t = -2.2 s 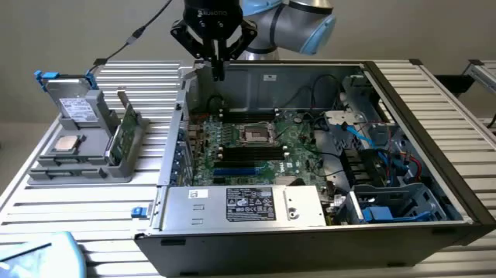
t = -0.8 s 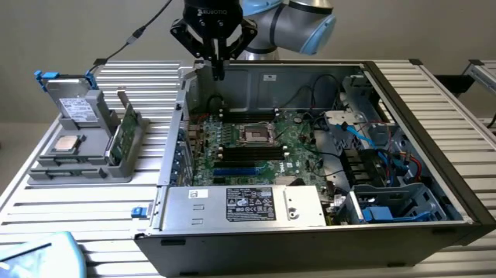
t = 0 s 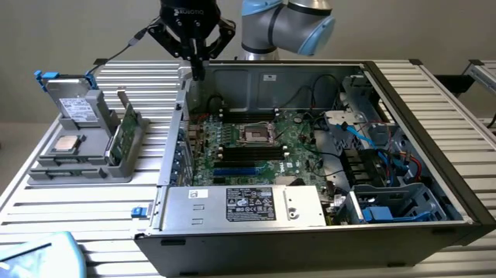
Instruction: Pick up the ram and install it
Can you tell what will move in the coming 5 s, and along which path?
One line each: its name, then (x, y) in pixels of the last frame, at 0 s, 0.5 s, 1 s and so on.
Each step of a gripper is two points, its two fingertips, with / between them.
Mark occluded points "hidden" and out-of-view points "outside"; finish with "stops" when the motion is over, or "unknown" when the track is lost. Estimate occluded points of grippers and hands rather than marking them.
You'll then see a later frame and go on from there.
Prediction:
gripper: (202, 77)/(198, 77) (188, 77)/(184, 77) (174, 78)/(171, 78) (161, 79)/(157, 78) (147, 79)/(143, 79) (133, 80)/(130, 80) (120, 81)/(116, 81) (106, 83)/(103, 83) (94, 85)/(90, 85) (81, 88)/(77, 88) (68, 92)/(64, 92)

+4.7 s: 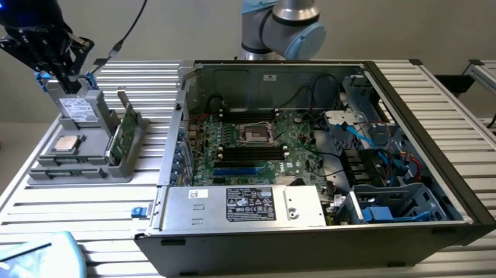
gripper: (76, 90)/(72, 90) (63, 93)/(59, 93) (50, 96)/(46, 96) (48, 96)/(45, 96) (48, 96)/(45, 96) (48, 96)/(45, 96) (47, 97)/(43, 96) stops

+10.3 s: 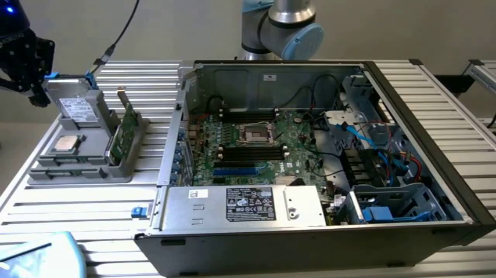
gripper: (42, 104)/(42, 104) (42, 104)/(42, 104) (43, 104)/(43, 105) (43, 105)/(43, 105) (43, 105)/(43, 105) (43, 103)/(43, 104) (43, 103)/(43, 104) (46, 100)/(40, 107) (47, 99)/(38, 110) (46, 104)/(37, 115) (44, 109)/(35, 121)

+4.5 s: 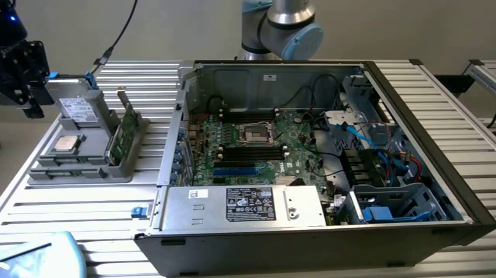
gripper: (46, 104)/(37, 115) (44, 109)/(35, 121) (43, 114)/(34, 126) (44, 120)/(35, 132) (45, 125)/(36, 137) (46, 129)/(37, 142) (47, 134)/(39, 147) (49, 139)/(40, 151) (50, 143)/(42, 156) (52, 147)/(44, 160) (55, 150)/(47, 163)

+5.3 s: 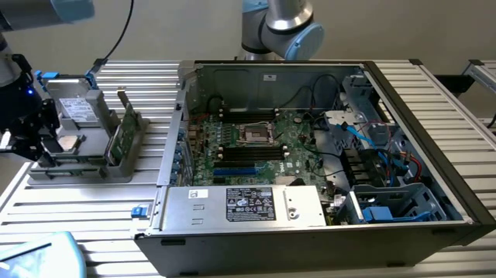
gripper: (56, 152)/(48, 165) (58, 155)/(51, 168) (61, 157)/(54, 170) (63, 159)/(56, 172) (65, 161)/(59, 174) (68, 163)/(62, 176) (70, 165)/(64, 178) (72, 166)/(66, 179) (72, 166)/(67, 179) (72, 167)/(67, 179) (70, 172)/(69, 174)

